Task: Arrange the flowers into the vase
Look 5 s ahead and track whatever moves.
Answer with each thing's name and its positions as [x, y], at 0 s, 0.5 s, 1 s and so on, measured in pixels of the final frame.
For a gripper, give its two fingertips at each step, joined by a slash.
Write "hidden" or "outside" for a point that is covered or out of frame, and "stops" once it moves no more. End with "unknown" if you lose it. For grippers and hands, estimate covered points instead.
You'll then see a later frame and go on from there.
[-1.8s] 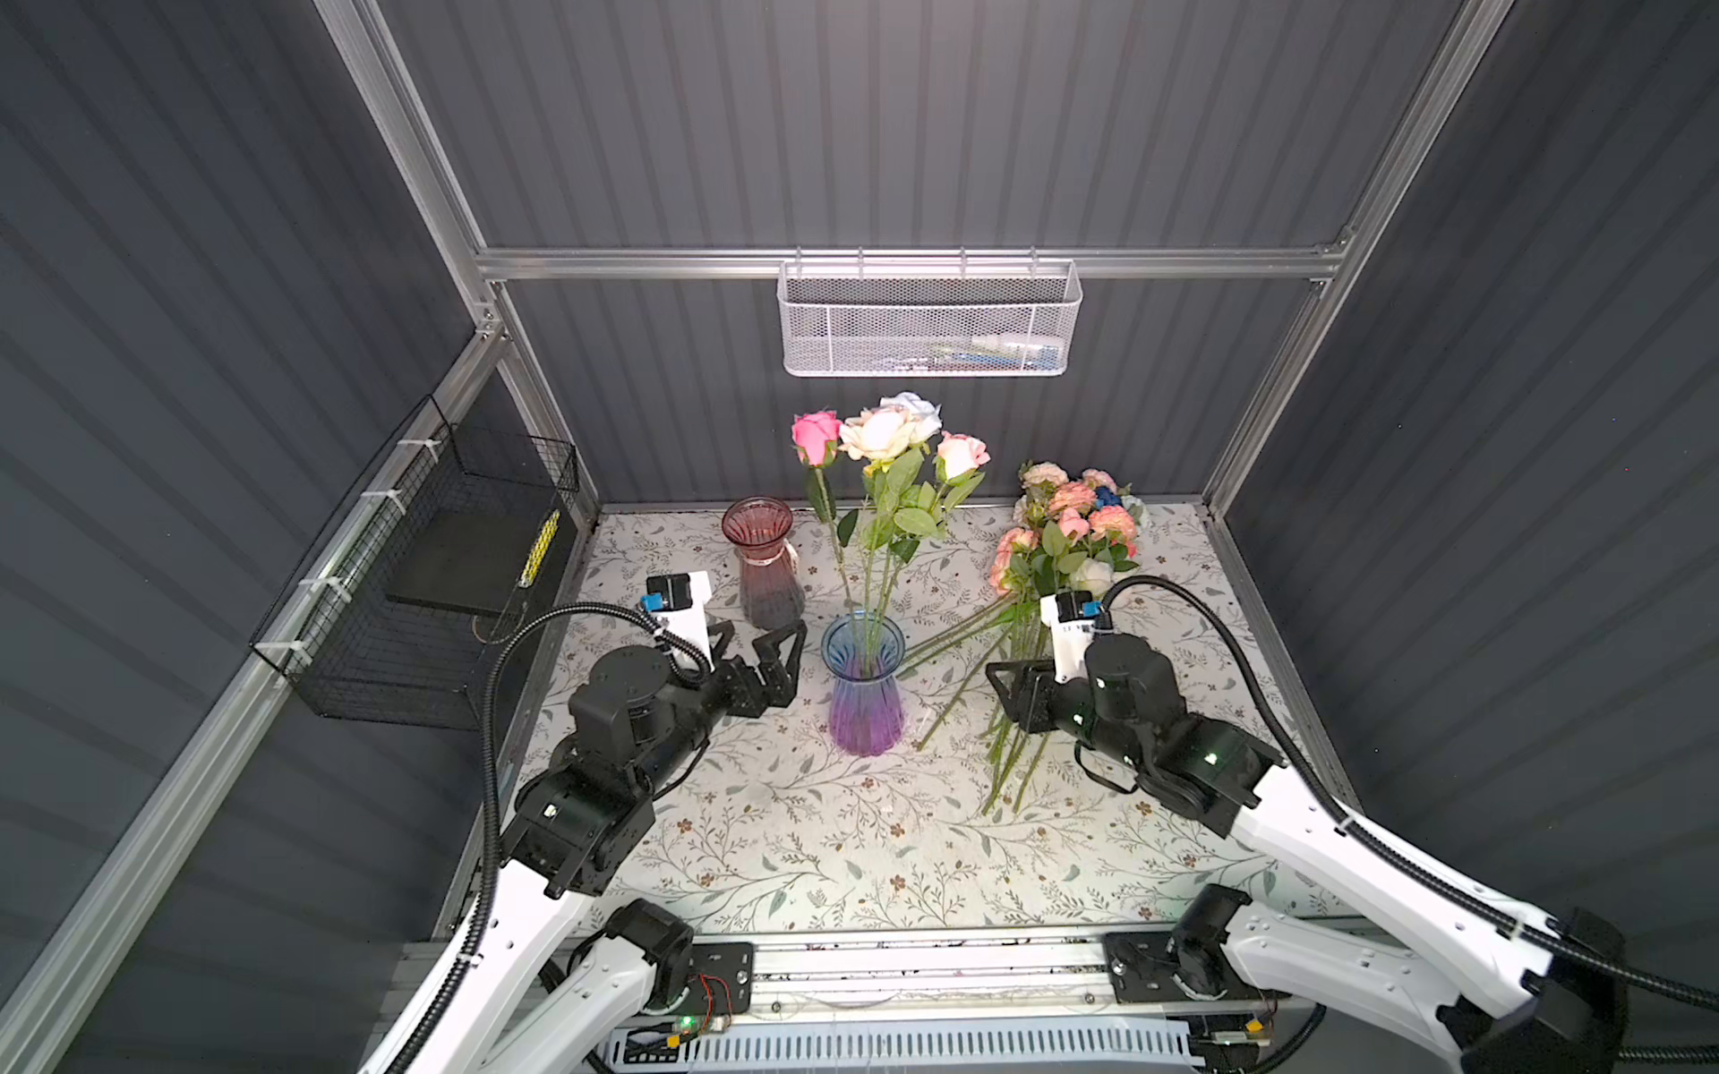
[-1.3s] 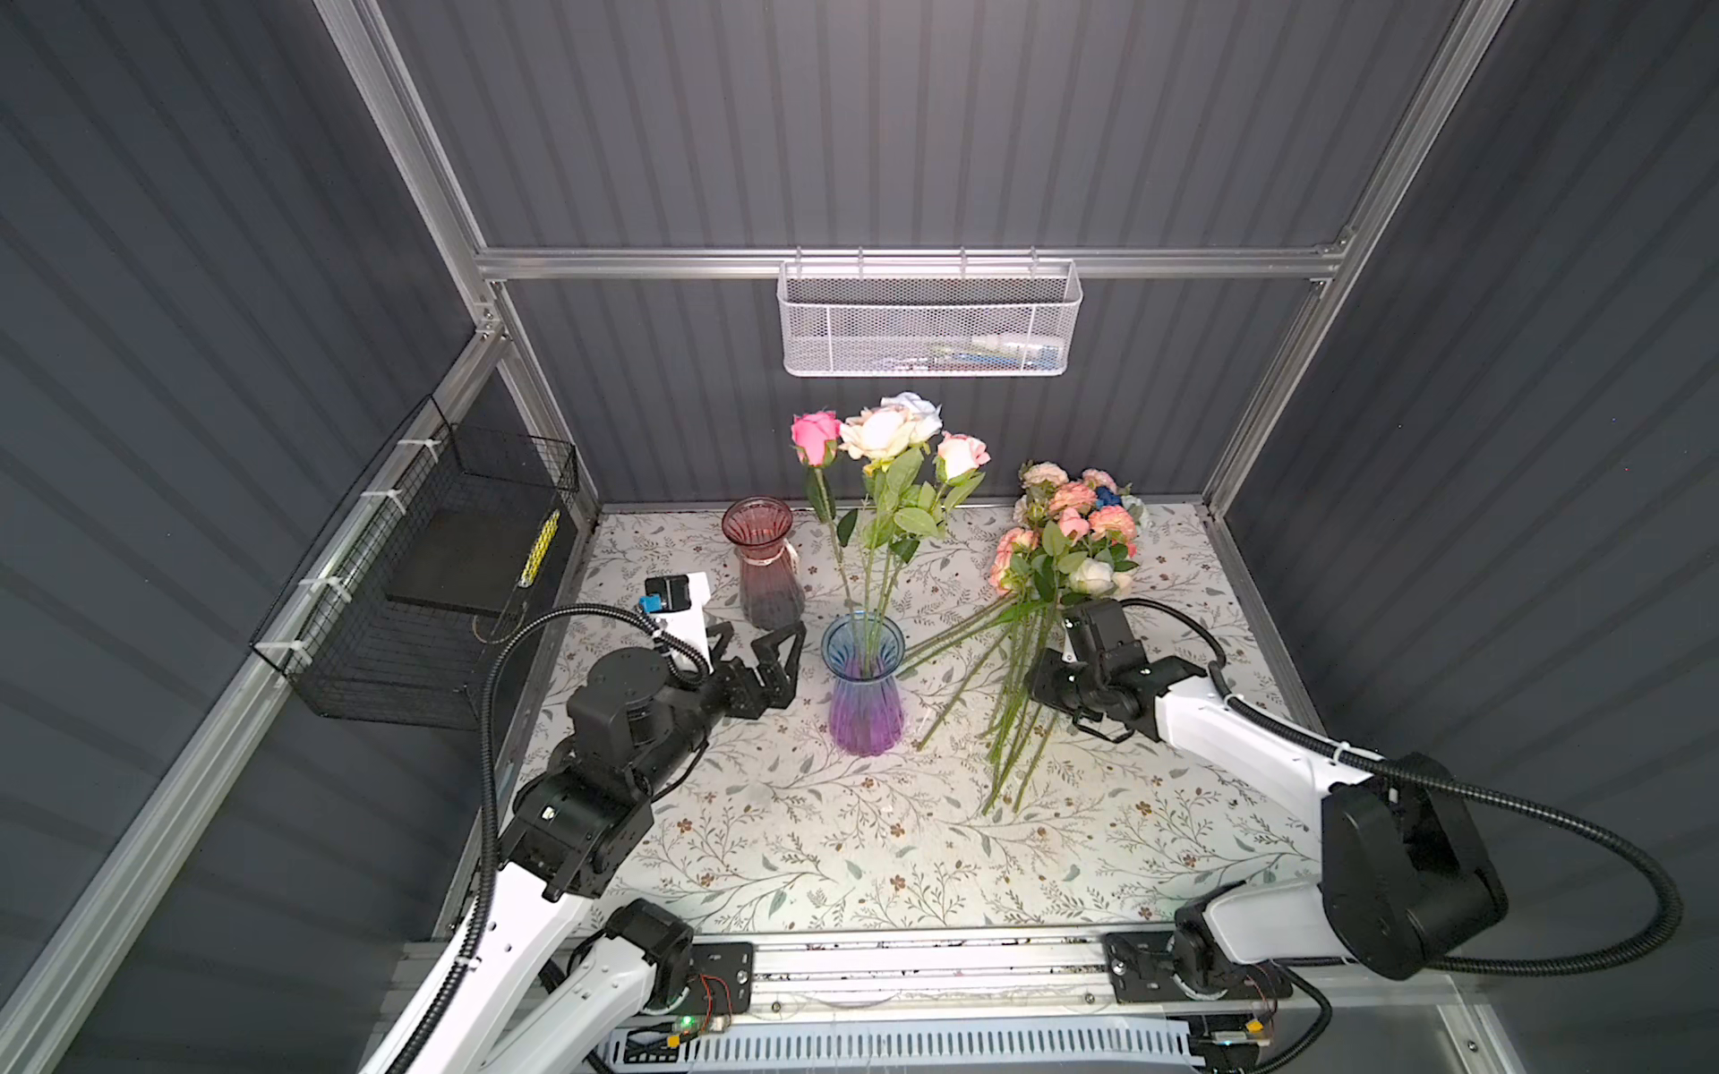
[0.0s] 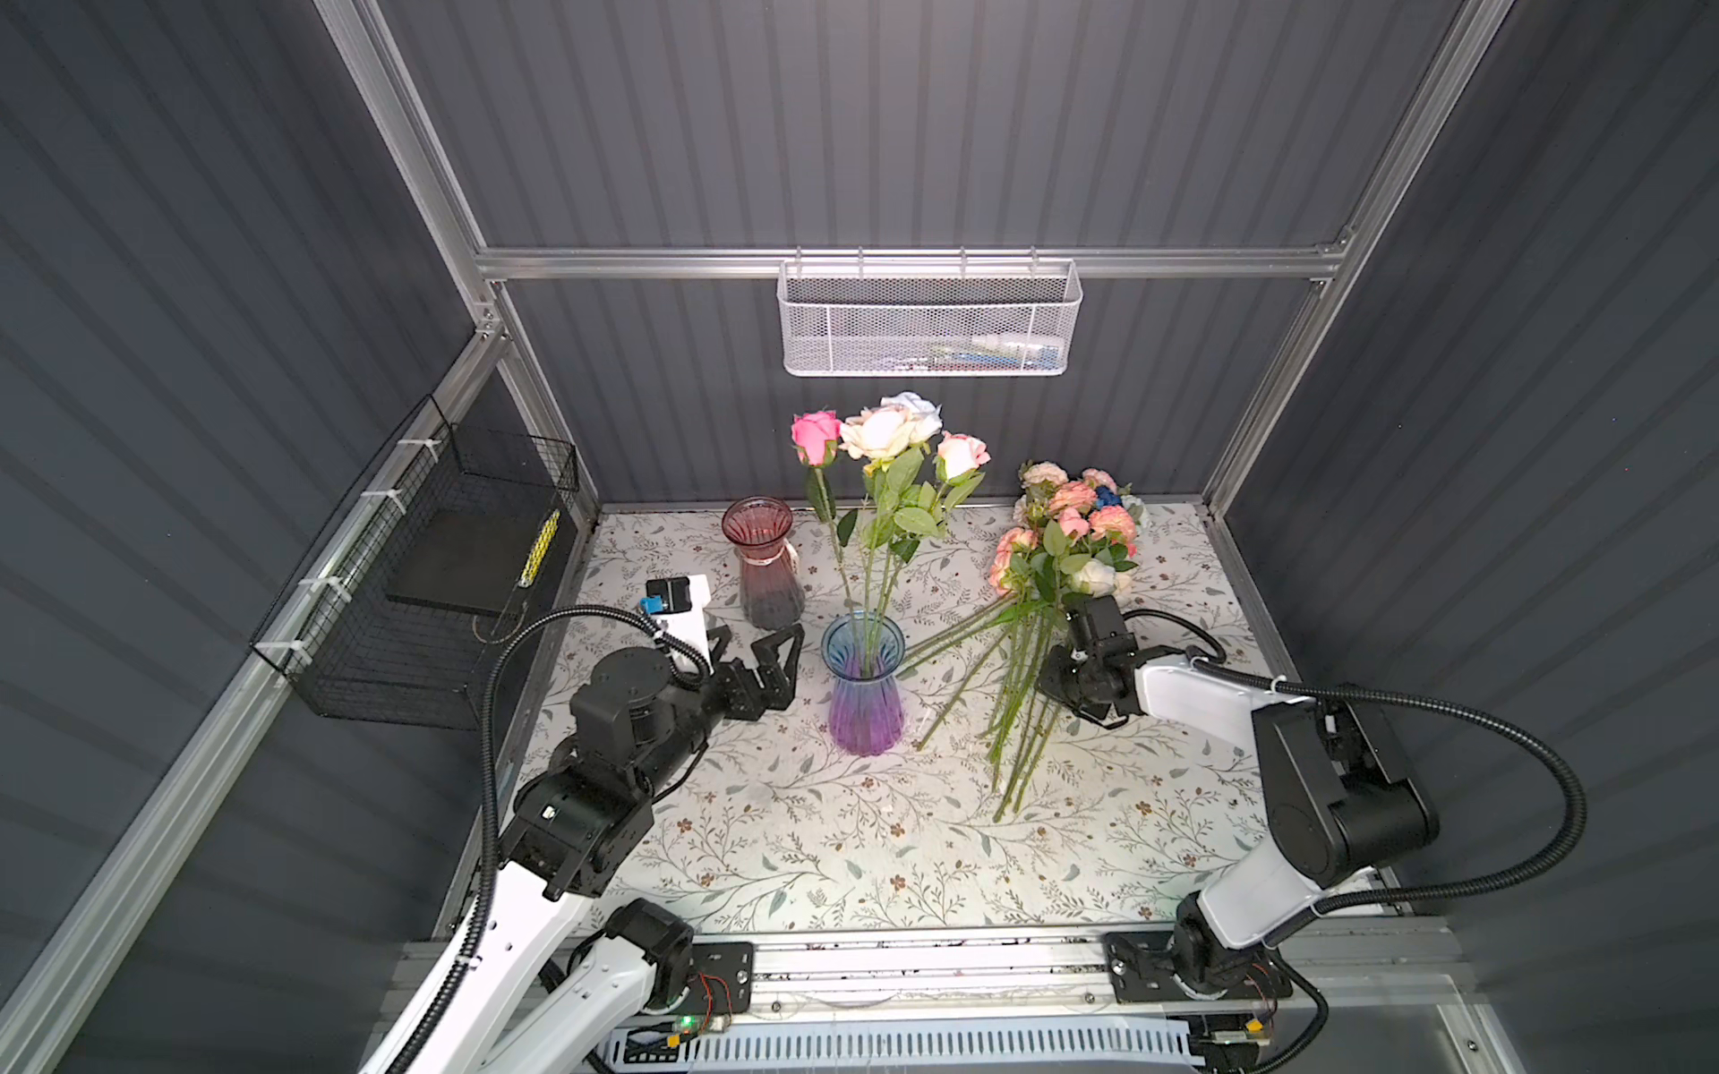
white rose with long stem: [1056, 674] [1089, 630] [1123, 585] [981, 536] [868, 532] [845, 526] [830, 511] [815, 497] [814, 556] [814, 585] [814, 585]
robot's left gripper: [731, 630]/[800, 631] [734, 625]/[802, 626] [771, 603]/[833, 626] [873, 615]/[897, 654] [893, 628]/[902, 653] [895, 623]/[896, 625] [813, 543]/[816, 545] [832, 541]/[835, 542] [810, 572]/[846, 579] [767, 564]/[836, 573] [725, 576]/[796, 588]
robot's right gripper: [1050, 681]/[1051, 682] [1080, 652]/[1081, 652] [1111, 603]/[1112, 603] [960, 585]/[960, 584] [877, 585]/[878, 584] [870, 598]/[887, 574] [980, 609]/[1009, 579] [1010, 621]/[1043, 596] [995, 626]/[1034, 600] [998, 634]/[1040, 621] [1037, 655]/[1064, 666]

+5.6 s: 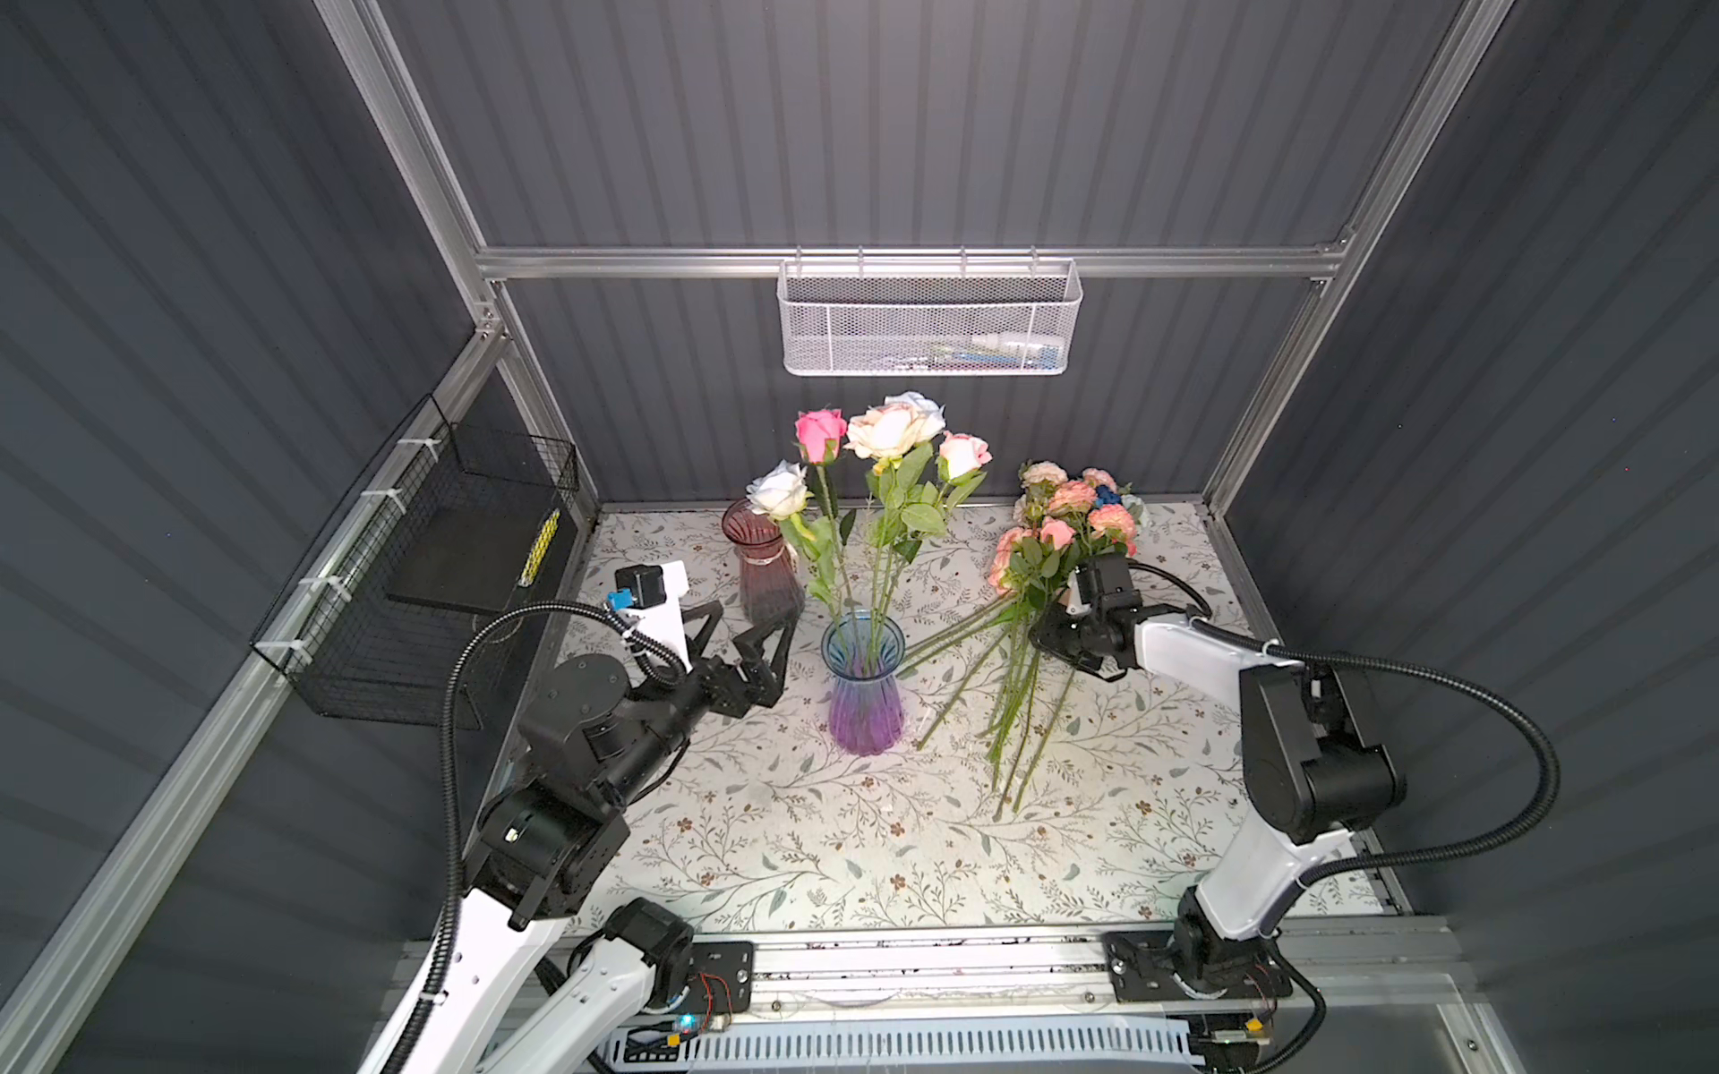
pale pink rose: [1042, 650] [1045, 649] [1085, 607] [1039, 497] [926, 426] [835, 445] [816, 533] [814, 569] stops
robot's right gripper: [1031, 632]/[1049, 640] [1041, 632]/[1043, 632] [1084, 607]/[1086, 608] [1035, 536]/[1036, 536] [877, 452]/[879, 451] [833, 467]/[834, 465] [829, 569]/[856, 547] [896, 591]/[931, 564] [1008, 631]/[1043, 630] [1053, 680]/[1083, 695] [1055, 678]/[1073, 688]

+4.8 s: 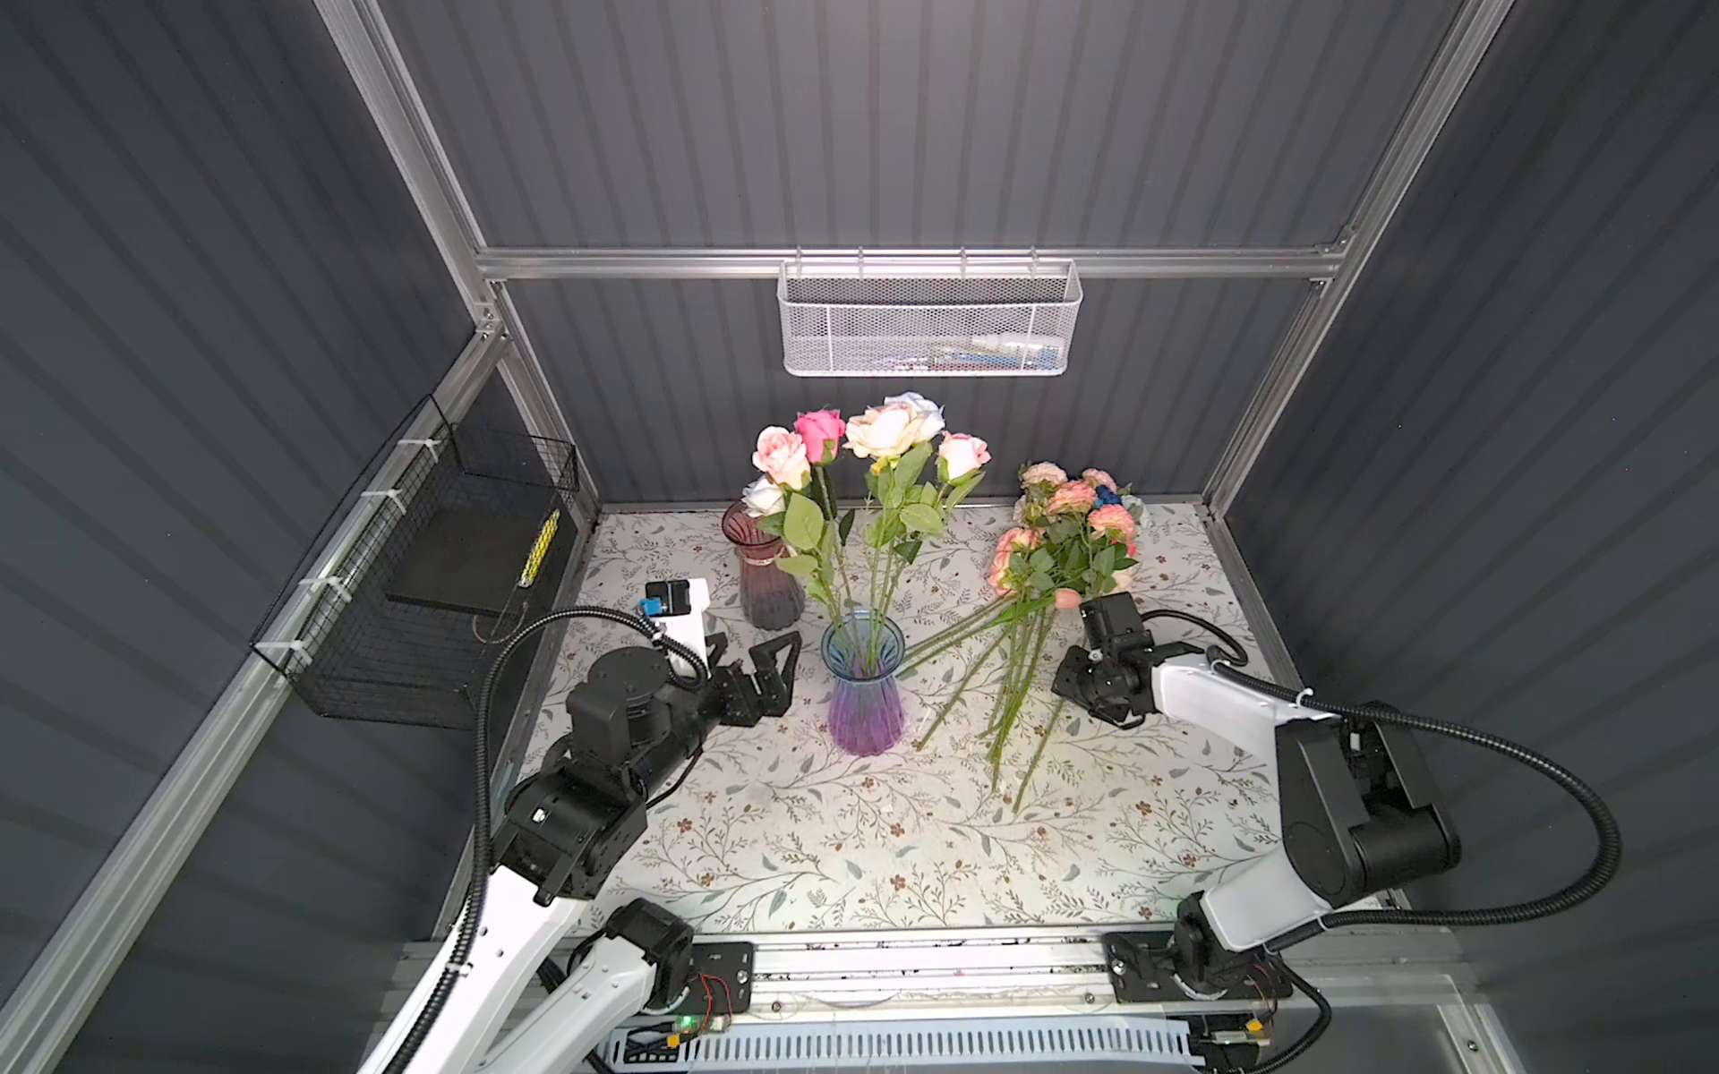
peach flower spray with two blooms and a bud: [1080, 631] [1080, 625] [1097, 596] [1164, 516] [1080, 413] [840, 460] [791, 487] [741, 444] [732, 408] [838, 490] [997, 567]
robot's left gripper: [727, 637]/[797, 638] [728, 640]/[798, 640] [739, 638]/[807, 642] [747, 622]/[814, 634] [810, 578]/[861, 620] [869, 563]/[891, 608] [878, 566]/[888, 589] [869, 524]/[871, 527] [851, 468]/[855, 471] [859, 536]/[867, 542] [786, 507]/[854, 539]
robot's right gripper: [1058, 678]/[1082, 692] [1058, 682]/[1059, 682] [1077, 661]/[1078, 662] [1126, 622]/[1127, 622] [1049, 592]/[1050, 592] [923, 635]/[924, 634] [890, 673]/[890, 672] [911, 675]/[928, 648] [987, 661]/[1006, 635] [979, 664]/[1001, 639] [968, 666]/[1001, 632]

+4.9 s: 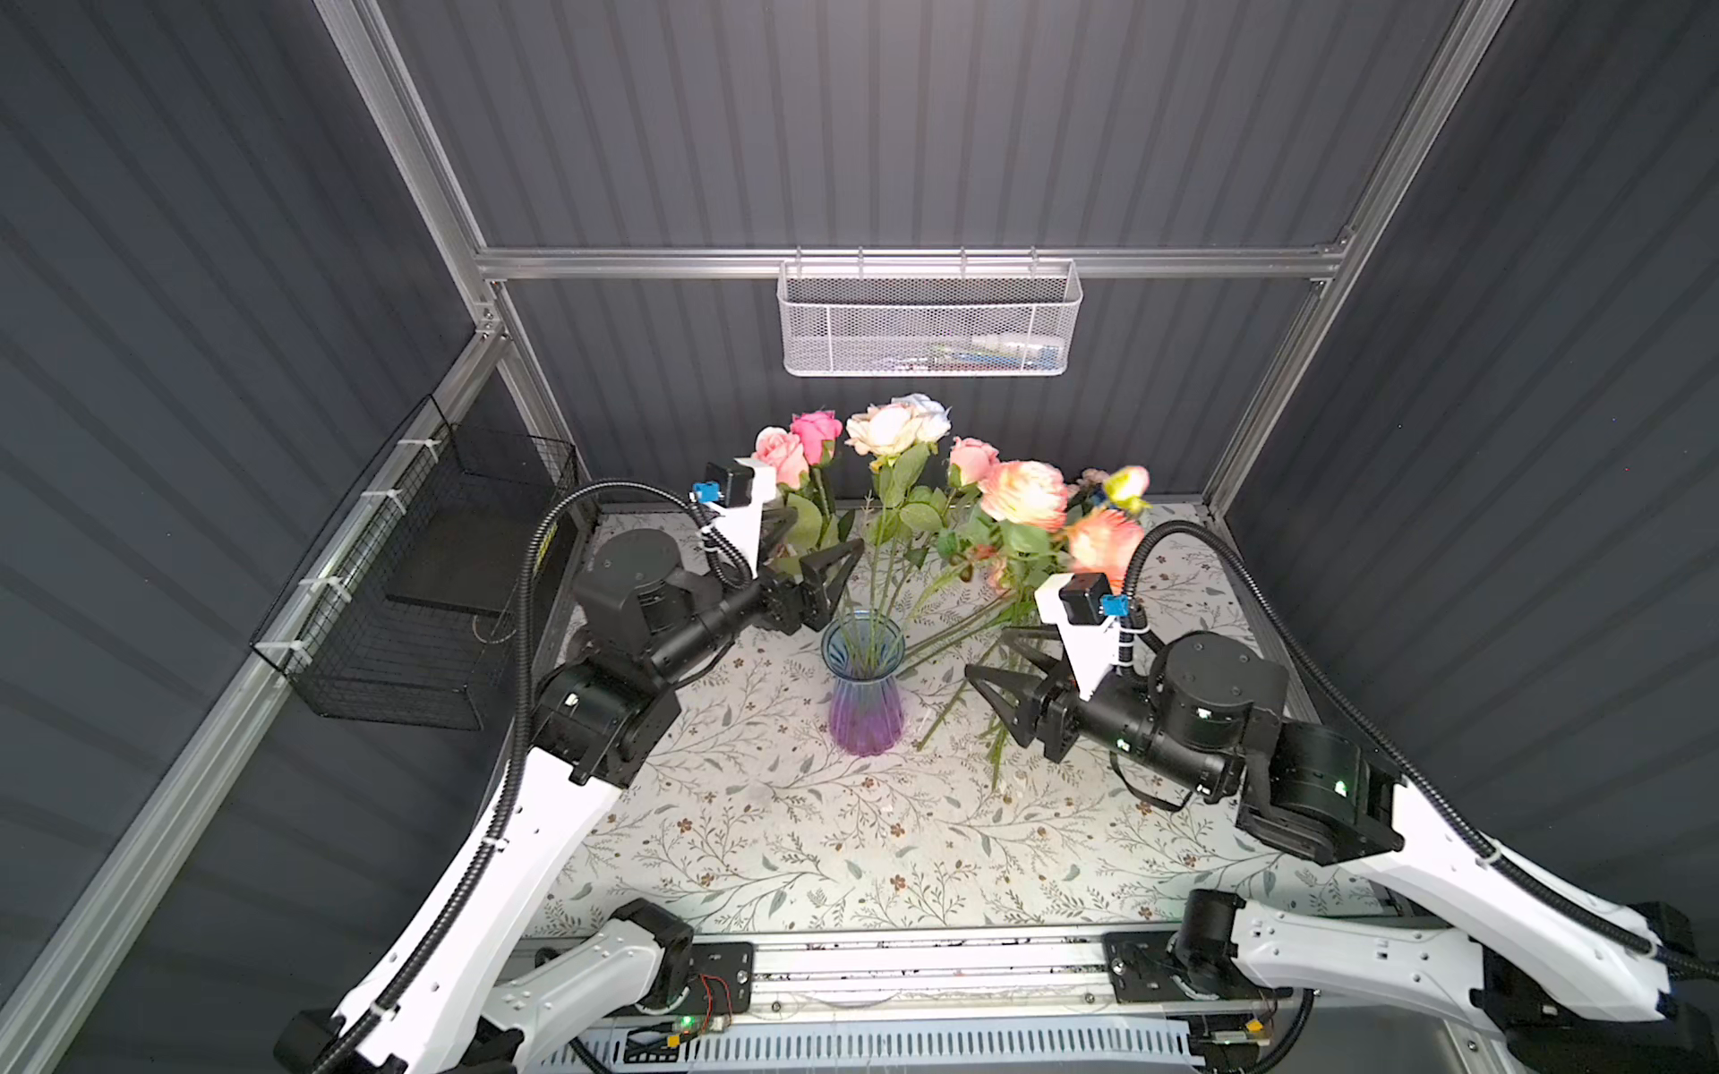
peach flower spray with two blooms and a bud: [999, 572] [981, 538] [1008, 566] [1005, 553] [1019, 569] stops
peach flower spray with three blooms and a bud: [1034, 618] [1034, 618] [1034, 618] [1034, 618] [1034, 618] [1027, 625] [1061, 614] [1171, 572] [1261, 463] [967, 500] [850, 524]
robot's left gripper: [798, 514]/[860, 545] [746, 509]/[819, 540] [736, 569]/[807, 588] [732, 604]/[801, 616] [728, 616]/[796, 627] [728, 619]/[796, 629] [728, 618]/[796, 628] [727, 602]/[796, 613] [733, 573]/[802, 596] [795, 549]/[842, 593] [853, 547]/[872, 576]
robot's right gripper: [968, 667]/[1000, 633] [965, 675]/[1000, 642] [986, 715]/[1019, 700] [1021, 679]/[1042, 684] [1005, 637]/[1018, 641] [1007, 641]/[1010, 641] [1044, 637]/[1046, 638] [1139, 613]/[1141, 614] [1208, 555]/[1210, 555] [976, 593]/[978, 590] [883, 616]/[885, 613]

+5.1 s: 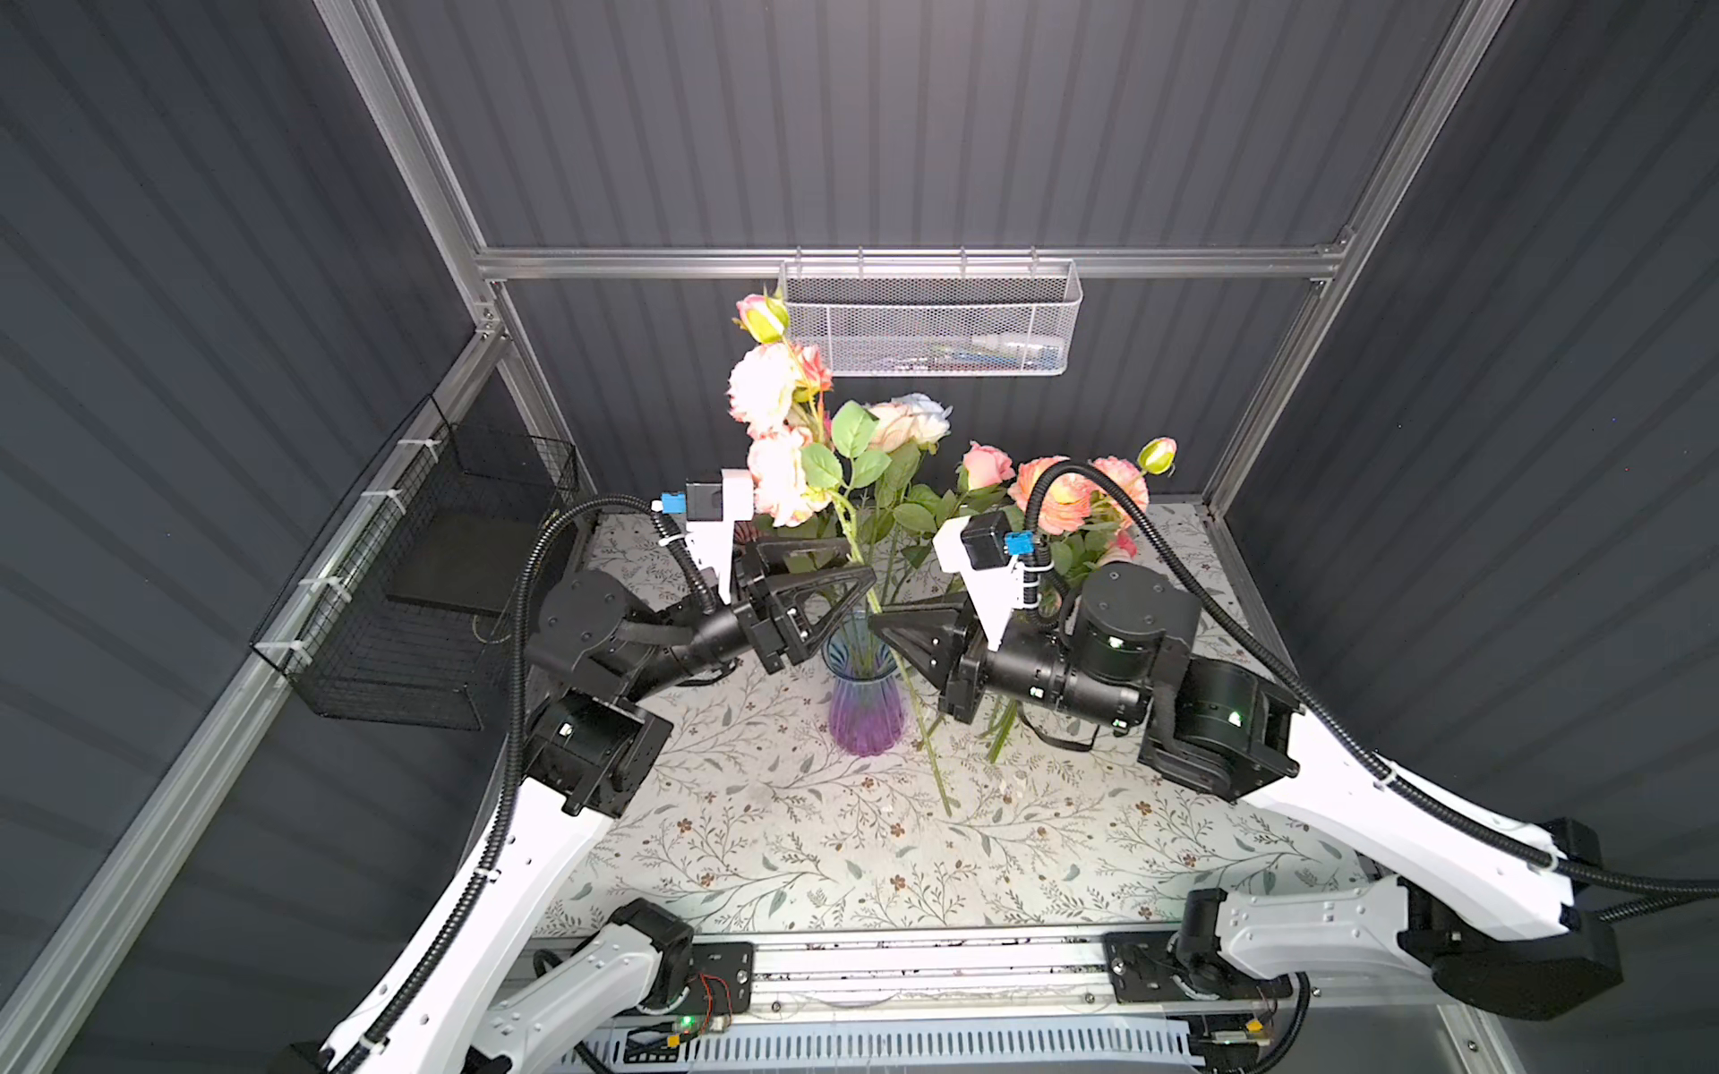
peach flower spray with three blooms and a bud: [841, 526] [822, 520] [802, 458] [816, 452] [834, 534] [832, 566] stops
robot's left gripper: [855, 545]/[871, 573] [862, 555]/[864, 558] [822, 474]/[826, 478] [859, 449]/[863, 452] [840, 522]/[871, 536] [771, 486]/[841, 516] [731, 577]/[792, 598] [757, 680]/[814, 674] [770, 644]/[791, 621] [797, 635]/[809, 619] [816, 648]/[829, 634]
robot's right gripper: [874, 617]/[877, 614] [864, 629]/[879, 609] [970, 618]/[991, 587] [977, 622]/[999, 594] [983, 629]/[1008, 600] [972, 640]/[1005, 604] [929, 721]/[961, 689] [936, 735]/[964, 726] [925, 672]/[944, 676] [900, 638]/[916, 644] [897, 641]/[909, 645]

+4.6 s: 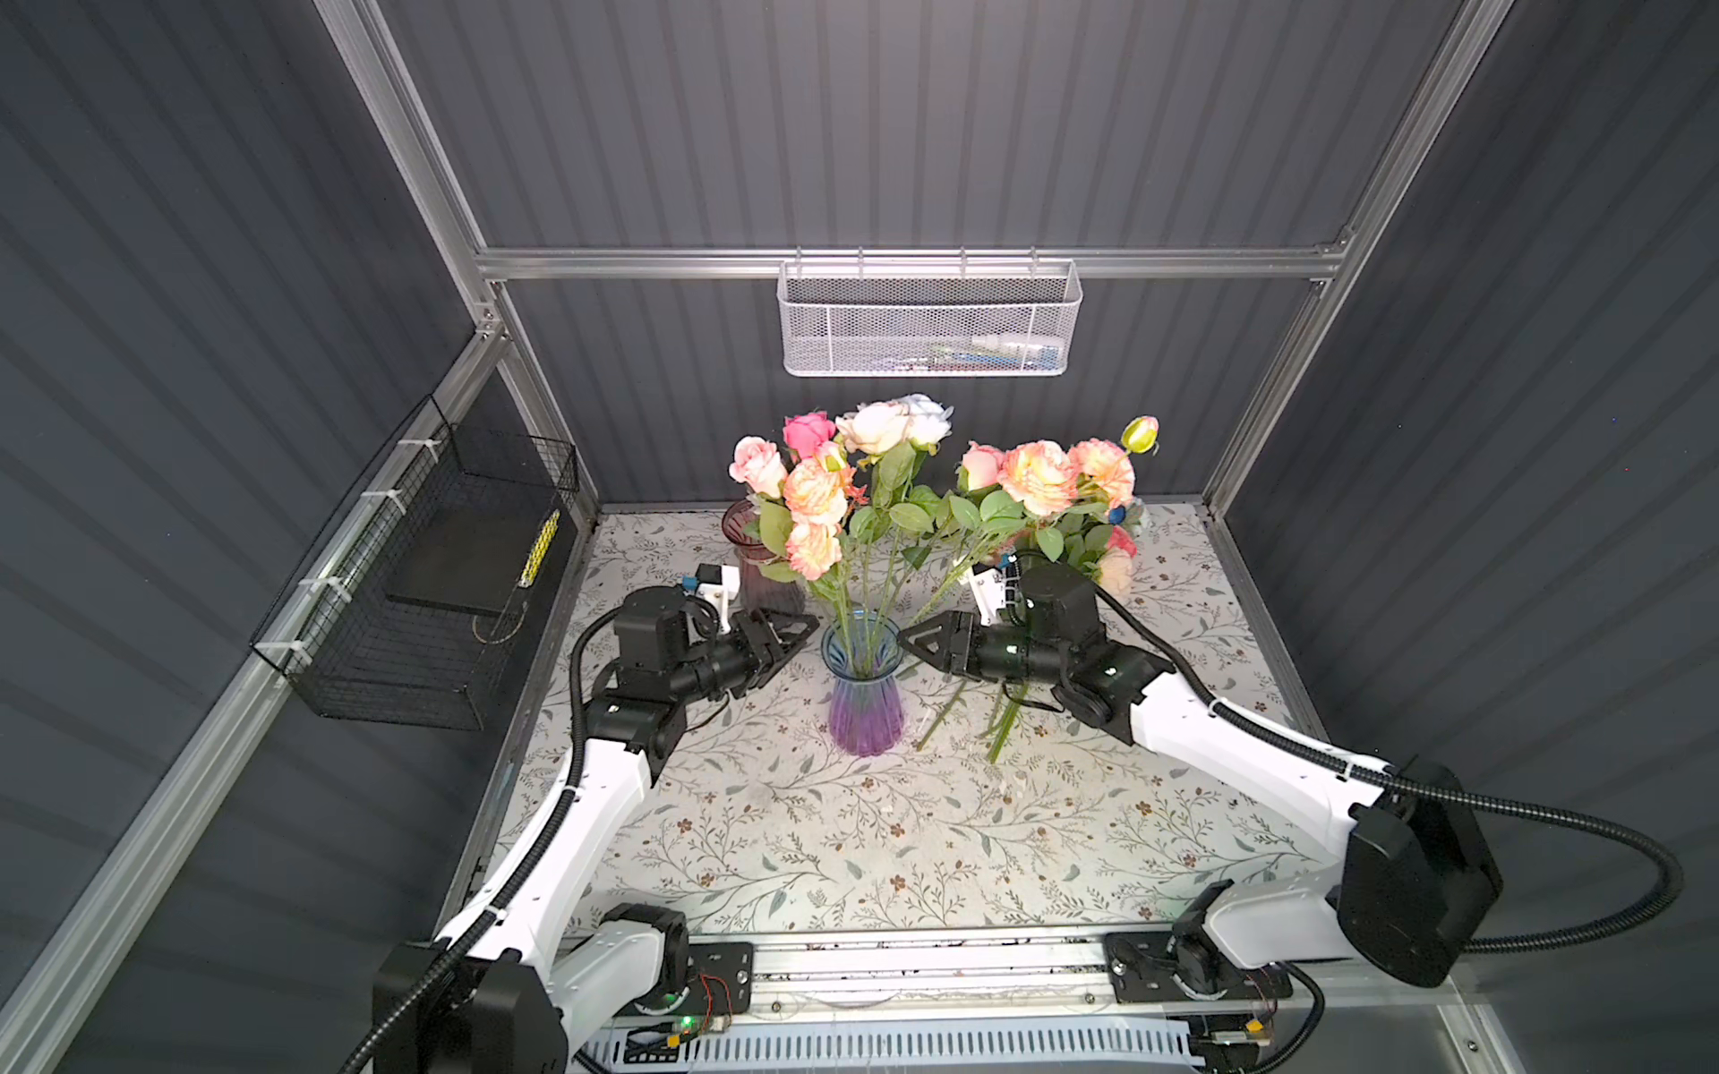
white rose with long stem: [808, 591] [808, 591] [802, 586] [792, 572] [790, 532] [817, 504] stops
pale pink rose: [803, 575] [803, 575] [795, 570] [782, 556] [782, 518] [807, 491] stops
peach flower spray with two blooms and a bud: [1007, 553] [1013, 556] [1009, 555] [993, 537] [975, 497] [993, 477] stops
peach flower spray with three blooms and a bud: [830, 569] [830, 569] [822, 565] [810, 551] [806, 513] [833, 485] stops
blue and purple glass vase: [862, 682] [862, 682] [858, 677] [848, 661] [841, 620] [858, 593] stops
robot's left gripper: [805, 637]/[817, 621] [818, 650]/[831, 636] [831, 655]/[840, 648] [807, 629]/[813, 624] [805, 583]/[811, 578] [826, 547]/[831, 543] [834, 537]/[844, 528] [811, 523]/[833, 506] [789, 536]/[817, 513] [724, 528]/[751, 503] [706, 534]/[741, 505]
robot's right gripper: [898, 638]/[913, 643] [893, 642]/[907, 646] [881, 651]/[894, 653] [860, 627]/[871, 629] [857, 583]/[868, 585] [878, 554]/[890, 556] [874, 544]/[892, 546] [885, 544]/[913, 547] [918, 562]/[950, 568] [944, 594]/[976, 603] [970, 607]/[1001, 616]

